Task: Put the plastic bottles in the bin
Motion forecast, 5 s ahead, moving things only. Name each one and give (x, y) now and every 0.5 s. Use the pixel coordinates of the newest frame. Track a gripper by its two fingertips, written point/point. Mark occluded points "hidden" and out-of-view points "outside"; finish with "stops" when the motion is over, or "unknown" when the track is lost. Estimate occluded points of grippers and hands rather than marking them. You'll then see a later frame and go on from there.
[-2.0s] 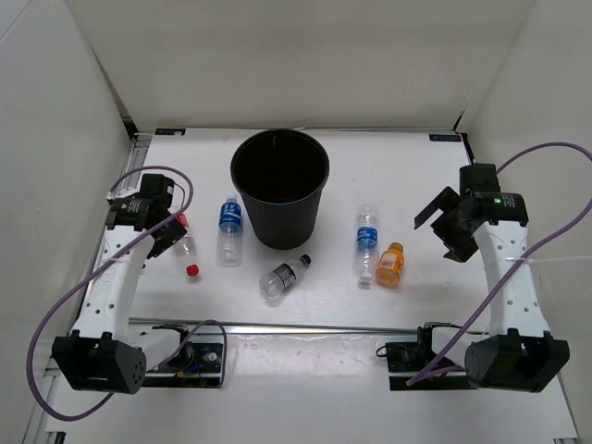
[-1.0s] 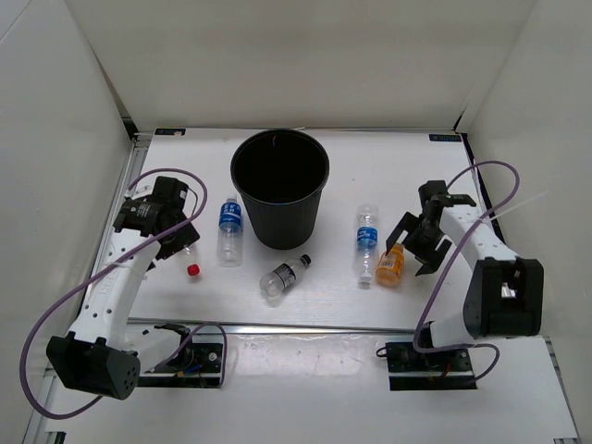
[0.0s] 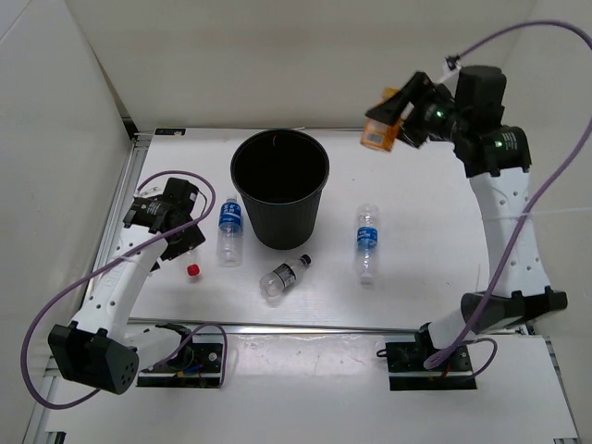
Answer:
orange bottle: (383, 122) (300, 139) hidden (285, 204) (292, 202) (292, 202) (292, 202) (291, 202) (282, 202) (290, 198) (291, 198)
slim blue-label bottle: (367, 243) (367, 243) (367, 243) (367, 243) (367, 243) (371, 231) (353, 109) (288, 135) (266, 178) (286, 189) (290, 190)
robot's left gripper: (158, 265)/(189, 248) (160, 265)/(192, 249) (158, 266)/(190, 248) (158, 266)/(190, 249) (159, 271)/(190, 254) (158, 272)/(190, 255) (158, 273)/(190, 257) (158, 273)/(189, 256) (150, 268)/(179, 250) (166, 240)/(192, 223) (179, 242)/(204, 229)
robot's right gripper: (368, 114)/(383, 128) (271, 136)/(287, 147) (304, 126)/(330, 139) (362, 219)/(391, 232) (358, 246)/(387, 256) (363, 244)/(376, 248) (337, 119)/(349, 124) (276, 146)/(295, 150) (308, 167)/(340, 168) (334, 207)/(362, 203) (344, 216)/(372, 210)

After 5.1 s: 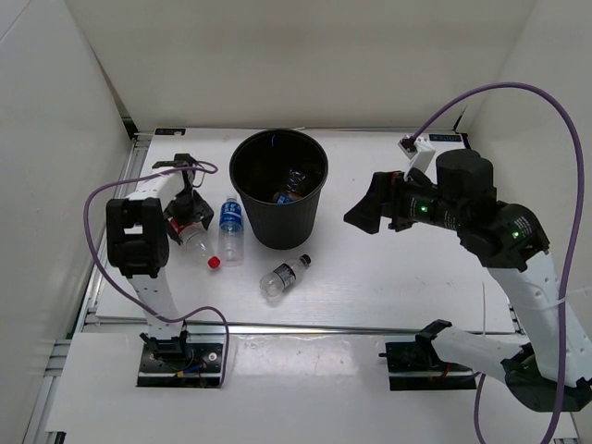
red-cap bottle: (194, 238) (197, 225) (217, 148) (286, 151) (298, 191) (296, 194) (296, 194) (297, 192) stops
wide blue-label bottle: (230, 231) (238, 229) (238, 229) (238, 229) (238, 229) (238, 229) (237, 230) (234, 233) (222, 233) (216, 148) (270, 132)
robot's left gripper: (179, 243)/(204, 230) (186, 228)/(199, 221) (196, 116)/(208, 102) (268, 135)/(294, 120) (183, 157)/(211, 136) (204, 225)/(227, 208) (216, 226)/(237, 211) (227, 234)/(244, 222) (213, 238)/(228, 225) (204, 117)/(219, 103) (263, 132)/(282, 120)

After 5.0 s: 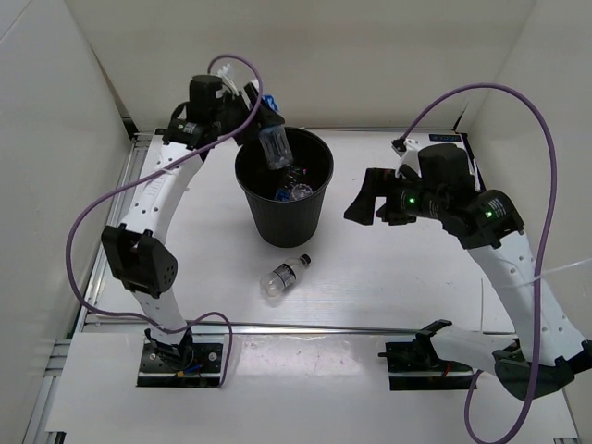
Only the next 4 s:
red-cap bottle: (302, 192) (291, 194) stops
wide blue-label bottle: (272, 131) (286, 180) stops
black-label bottle: (284, 276) (284, 276) (284, 276) (284, 276) (286, 277) (294, 275) (274, 177) (270, 155) (262, 168)
robot's left gripper: (263, 133)/(283, 120) (229, 128)/(260, 117) (168, 197)/(201, 178) (144, 226)/(179, 205) (146, 229)/(180, 209) (146, 228)/(180, 210) (145, 233)/(180, 215) (145, 236)/(179, 217) (144, 241)/(179, 222)
robot's right gripper: (346, 213)/(376, 212) (354, 222)/(385, 233) (334, 260)/(353, 285) (285, 246)/(306, 269) (283, 259)/(299, 279) (294, 275)/(309, 290) (274, 144)/(291, 159) (264, 130)/(284, 138) (274, 133)/(307, 143)

